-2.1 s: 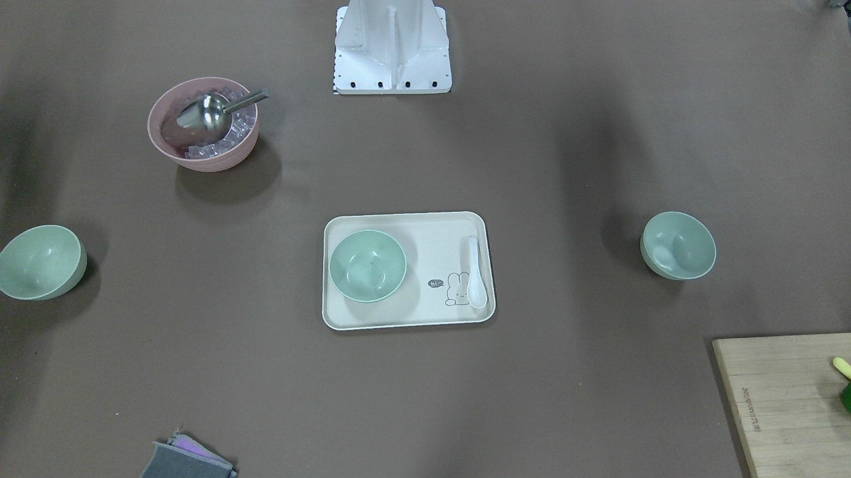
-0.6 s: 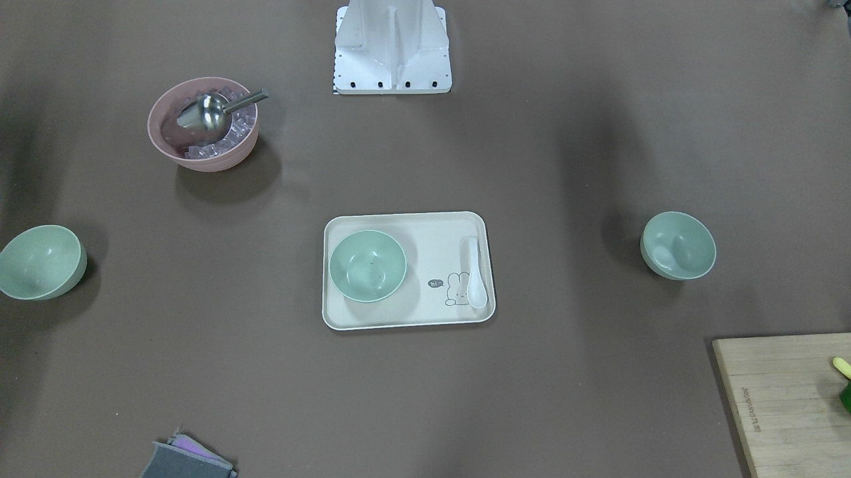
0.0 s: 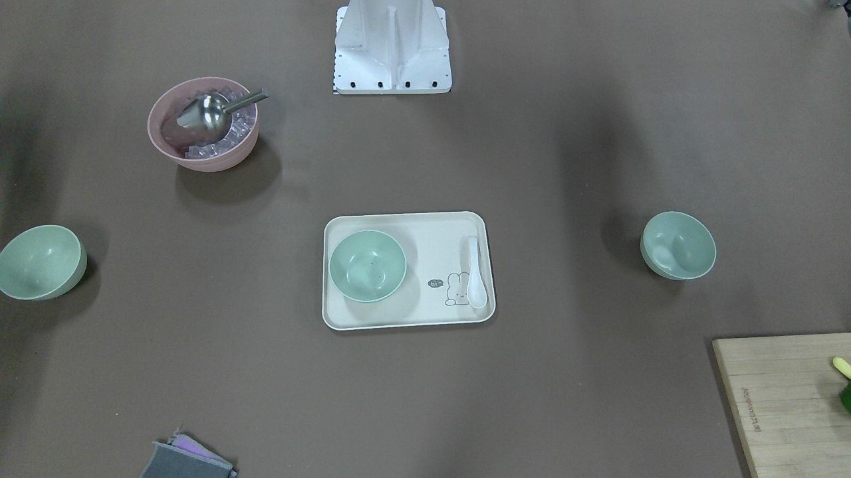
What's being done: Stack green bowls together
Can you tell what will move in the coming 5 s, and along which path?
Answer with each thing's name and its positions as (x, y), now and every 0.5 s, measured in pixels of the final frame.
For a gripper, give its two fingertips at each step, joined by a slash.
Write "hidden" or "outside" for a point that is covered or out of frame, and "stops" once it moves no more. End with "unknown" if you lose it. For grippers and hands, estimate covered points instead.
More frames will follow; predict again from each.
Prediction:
light green bowl: (678, 246) (678, 246) (678, 246) (678, 246) (678, 246) (678, 246) (676, 245) (674, 243) (665, 239) (639, 234) (564, 237)
robot's left gripper: outside outside outside/(850, 188) (795, 236)/(744, 230) (768, 264)/(721, 257) (762, 268)/(716, 261) (731, 261)/(694, 253) (706, 253)/(695, 251) (703, 246)/(702, 246) (671, 234)/(669, 234) (570, 236)/(568, 236)
robot's right gripper: outside outside outside outside outside outside outside outside outside outside (14, 256)/outside

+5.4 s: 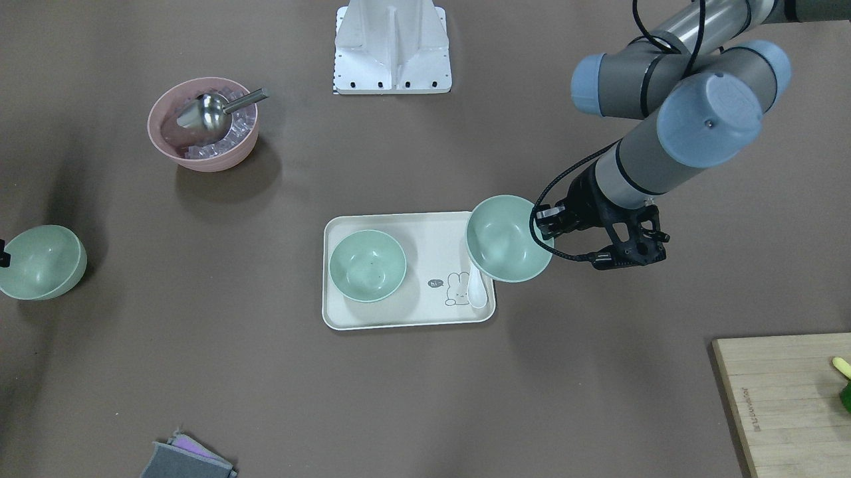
light green bowl: (509, 239) (505, 237) (502, 236) (483, 238) (451, 244) (418, 251) (394, 254) (379, 254) (363, 255) stops
light green bowl: (43, 263) (43, 263) (43, 263) (43, 265) (45, 269) (46, 273) (47, 276) (49, 277) (50, 278) (82, 278) (125, 277)
robot's left gripper: (546, 234)/(544, 235) (538, 232)/(536, 232) (537, 231)/(535, 231) (538, 231)/(536, 231) (522, 228)/(520, 228) (457, 243)/(455, 243) (422, 255)/(420, 255) (402, 252)/(400, 252) (397, 251)/(395, 251) (411, 260)/(390, 259) (442, 270)/(394, 269)
robot's right gripper: (12, 262)/outside (14, 274)/outside (15, 275)/outside (19, 274)/(17, 275) (16, 271)/(13, 272) (15, 279)/(13, 279) (21, 283)/(19, 283) (22, 283)/(20, 284) (23, 283)/(21, 283) (25, 283)/(23, 283) (45, 289)/(43, 289)

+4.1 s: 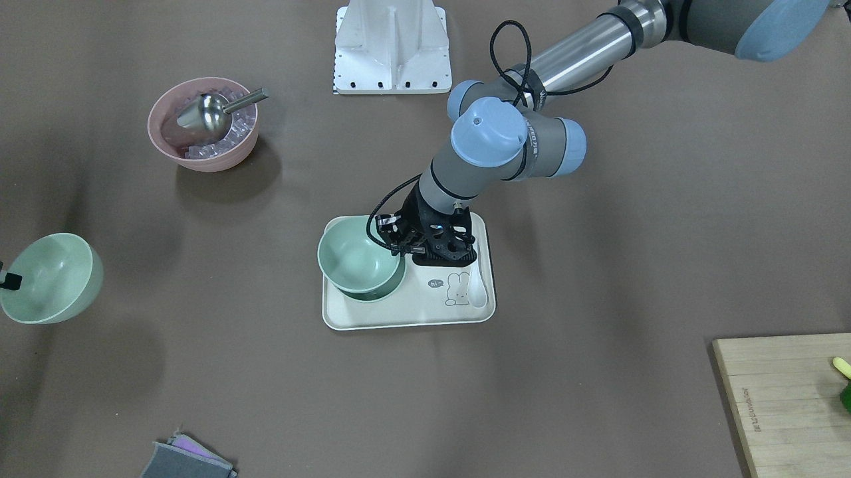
light green bowl: (51, 279) (93, 278) (136, 277) (207, 268) (304, 253) (330, 252) (347, 254) (357, 256) (360, 258) stops
robot's left gripper: (398, 252)/(394, 252) (416, 261)/(388, 260) (457, 274)/(408, 275) (543, 286)/(495, 284) (570, 291)/(522, 288) (573, 293)/(525, 290) (574, 293)/(527, 291) (574, 294)/(527, 292) (574, 294)/(527, 292) (617, 300)/(570, 297) (771, 303)/(716, 301)
robot's right gripper: (24, 283)/(22, 284) (27, 284)/(24, 284) (67, 287)/(65, 287) (205, 265)/(203, 266) (279, 256)/(276, 257) (318, 263)/(316, 264) (324, 261)/(321, 262) (325, 259)/(322, 260) (340, 253)/(305, 260) (316, 252)/(269, 258) (206, 260)/(156, 260)

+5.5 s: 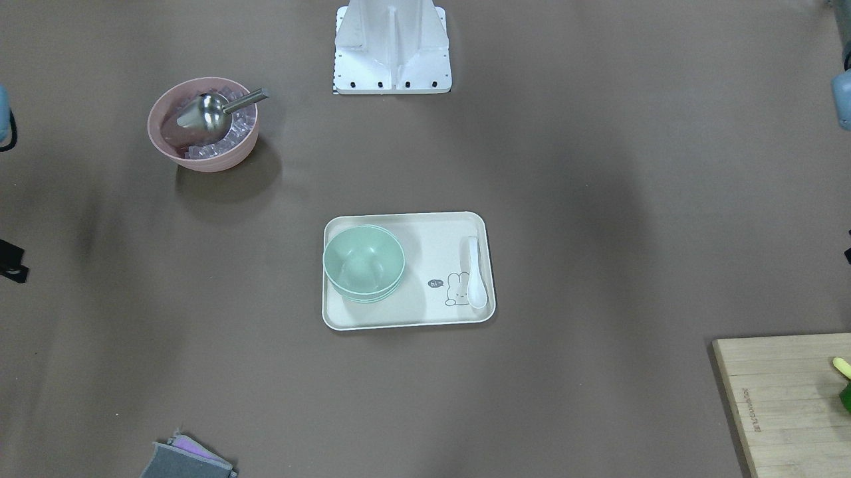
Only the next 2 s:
robot's left gripper: outside/(846, 261) outside outside outside outside
robot's right gripper: (35, 275)/outside outside outside stops

